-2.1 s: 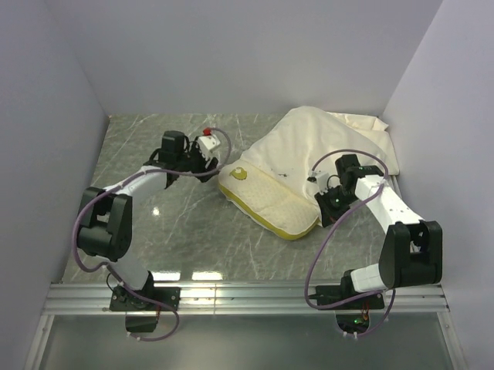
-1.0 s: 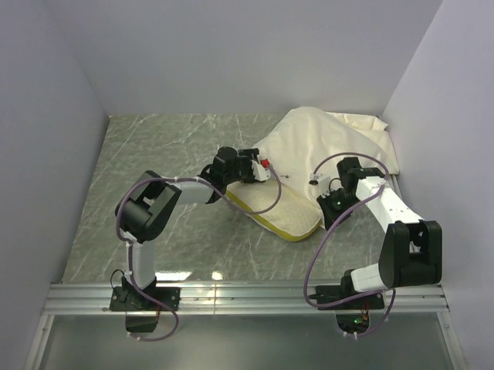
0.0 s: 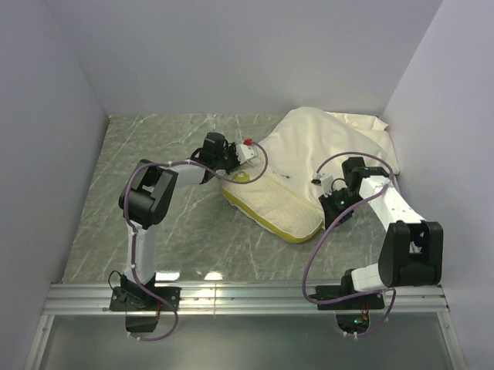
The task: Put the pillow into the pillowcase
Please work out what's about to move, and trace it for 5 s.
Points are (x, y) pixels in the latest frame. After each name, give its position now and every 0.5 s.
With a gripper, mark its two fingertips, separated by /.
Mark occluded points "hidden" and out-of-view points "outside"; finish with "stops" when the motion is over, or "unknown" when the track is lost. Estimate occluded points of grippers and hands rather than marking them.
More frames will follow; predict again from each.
white pillow with yellow band: (292, 176) (286, 163) (273, 136) (264, 124) (263, 131) (271, 168) (291, 188) (285, 187) (281, 181) (277, 176) (274, 177)
cream pillowcase: (318, 154) (311, 150) (291, 144) (264, 151) (266, 154) (291, 169) (279, 163) (270, 158) (270, 151) (275, 149) (278, 154)
robot's left gripper: (243, 160)/(243, 160) (230, 142)/(230, 142) (206, 78)/(206, 78) (185, 62)/(185, 62) (185, 56)/(185, 56) (186, 69)/(187, 69) (219, 152)/(236, 168) (268, 176)/(288, 203) (252, 182)/(275, 202) (240, 174)/(262, 199) (232, 151)/(254, 176)
robot's right gripper: (327, 229)/(327, 229) (321, 198)/(321, 198) (348, 131)/(348, 131) (347, 111)/(347, 111) (361, 98)/(361, 98) (340, 121)/(340, 121) (335, 135)/(335, 135) (327, 136)/(327, 136) (323, 140)/(323, 140) stops

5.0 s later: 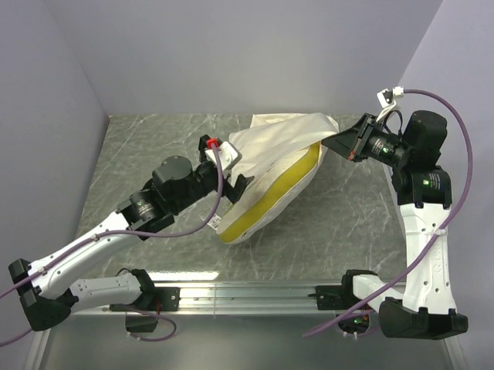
white pillow with yellow band: (274, 177) (280, 177) (282, 177) (280, 178) (272, 176) (248, 149) (247, 149) (248, 137) (251, 138) (247, 170) hidden
cream pillowcase: (278, 154) (279, 150) (280, 146) (280, 149) (275, 154) (250, 150) (250, 155) (250, 140) (253, 131) (255, 145) (260, 125)
robot's left gripper: (232, 152)/(255, 177) (253, 160)/(269, 186) (259, 154)/(274, 178) (251, 173)/(262, 190) (233, 197)/(233, 197) (186, 86)/(186, 86) (209, 142)/(209, 142) (186, 109)/(186, 109) (174, 75)/(174, 75) (152, 34)/(152, 34) (149, 8)/(149, 8)
robot's right gripper: (323, 139)/(323, 139) (323, 140)/(323, 140) (321, 142)/(321, 142) (319, 143)/(319, 143) (320, 145)/(320, 145) (335, 123)/(335, 123) (319, 143)/(319, 143) (327, 125)/(327, 125) (362, 89)/(362, 89) (390, 80)/(390, 80) (406, 57)/(406, 57)

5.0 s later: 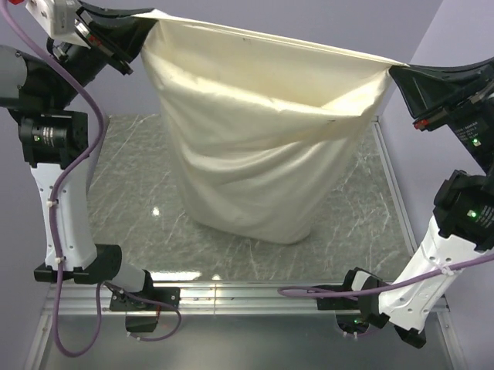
cream pillowcase: (259, 125) (289, 127) (271, 139) (263, 167) (252, 209) (242, 234) (242, 237) (242, 237) (228, 192) (230, 171) (245, 170)
robot's left gripper: (149, 9)/(149, 9) (178, 39)/(178, 39) outside (215, 54)/(215, 54) (206, 118)/(227, 124) (176, 104)/(192, 105) (198, 120)/(212, 121) (130, 130)/(142, 120) (118, 138)/(130, 125) (154, 166)/(170, 157) (163, 180)/(180, 171)
robot's right gripper: (403, 58)/(403, 58) (433, 61)/(433, 61) (464, 35)/(464, 35) (351, 92)/(351, 92) (360, 180)/(374, 179) (356, 164)/(376, 160) (309, 162)/(322, 151) (253, 243)/(251, 225) (219, 188)/(229, 178) (261, 143)/(273, 139) (305, 166)/(310, 165)

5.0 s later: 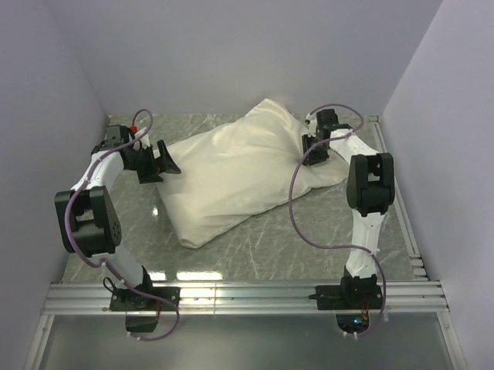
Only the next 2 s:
cream pillowcase: (245, 170) (249, 187) (236, 200) stops
robot's left gripper: (163, 180)/(180, 172) (158, 173)/(177, 164) (168, 167)/(188, 163) (137, 175)/(159, 168) (148, 177)/(166, 166)
robot's right gripper: (305, 166)/(310, 165) (305, 209)/(309, 207) (321, 181)/(329, 178) (313, 204)/(320, 202) (334, 159)/(343, 157)

